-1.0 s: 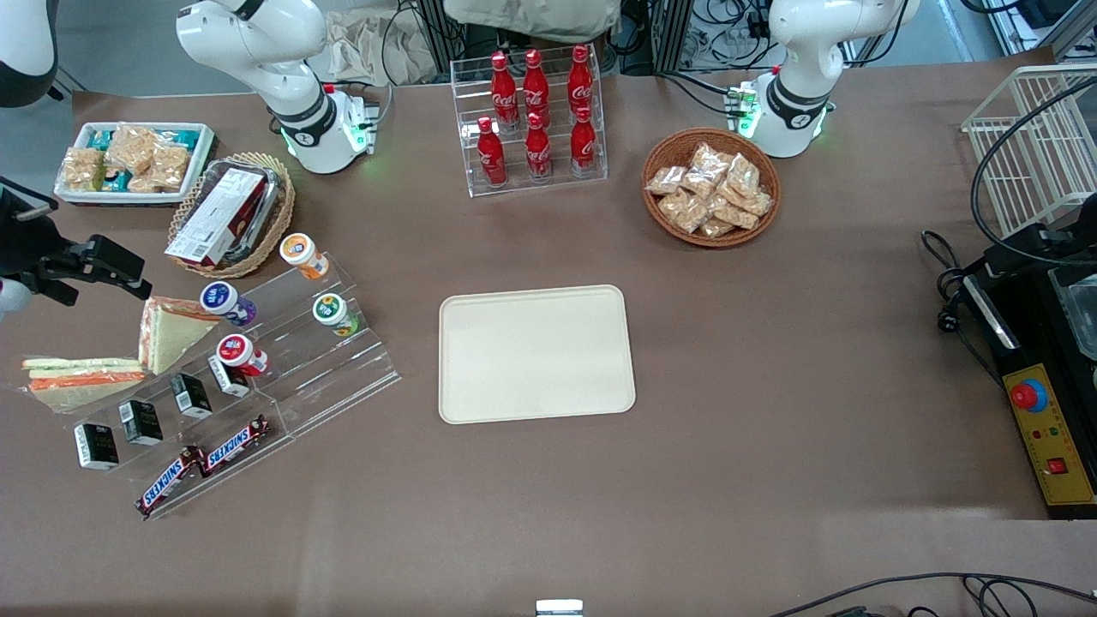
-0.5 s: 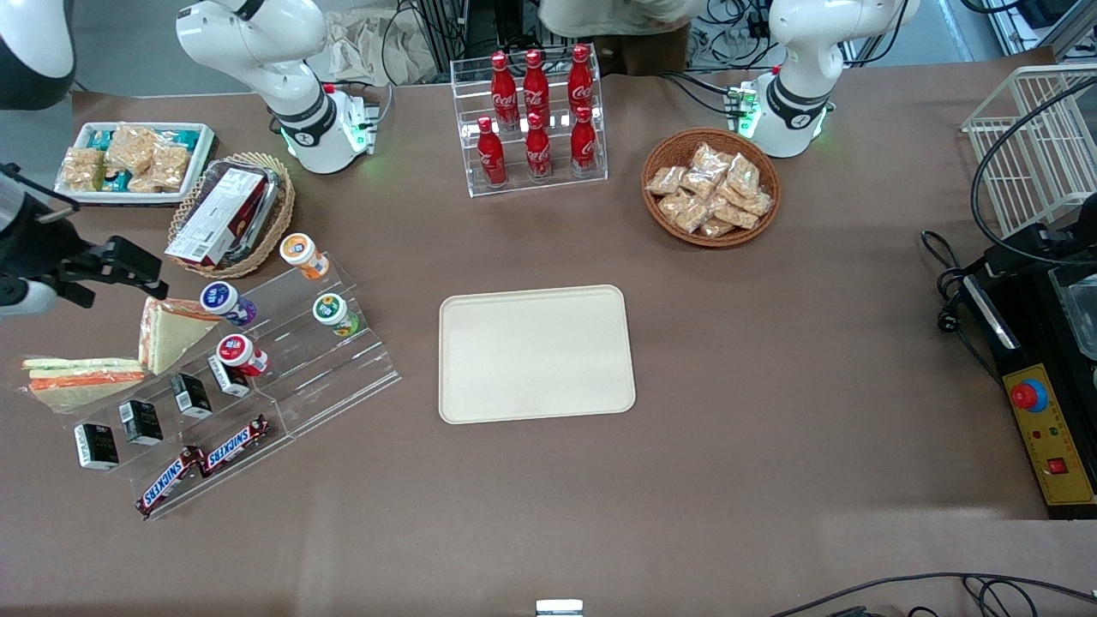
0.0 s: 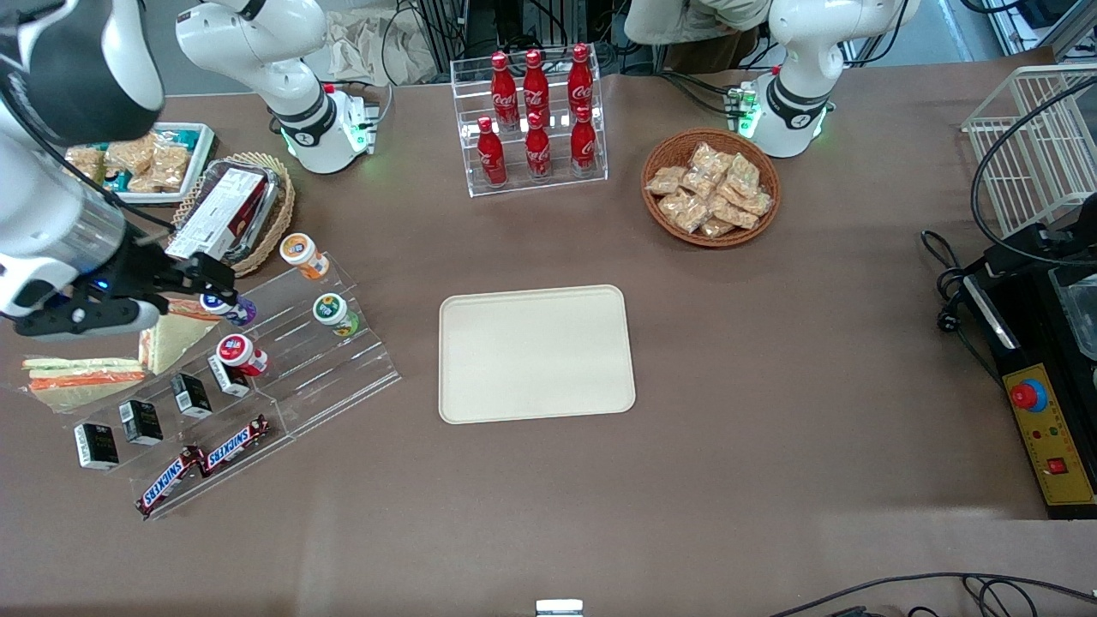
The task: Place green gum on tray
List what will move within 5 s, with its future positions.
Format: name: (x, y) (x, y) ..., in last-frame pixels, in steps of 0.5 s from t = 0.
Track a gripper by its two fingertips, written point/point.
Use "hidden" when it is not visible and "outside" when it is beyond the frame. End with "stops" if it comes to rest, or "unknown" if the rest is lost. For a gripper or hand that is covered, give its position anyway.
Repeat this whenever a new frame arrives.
green gum bottle: (336, 314) (336, 314) (336, 314) (336, 314) (336, 314) (336, 314) (331, 313) (304, 308) (272, 281) (372, 295) (443, 312)
gripper: (172, 307)/(234, 299) (249, 326)/(303, 317) (294, 322)/(342, 310) (305, 316)/(352, 299) (306, 316)/(352, 299) (314, 315)/(349, 302) (318, 314)/(346, 304) (280, 305)/(312, 293) (241, 266)/(281, 258) (365, 267)/(402, 268) (429, 299)/(459, 303)

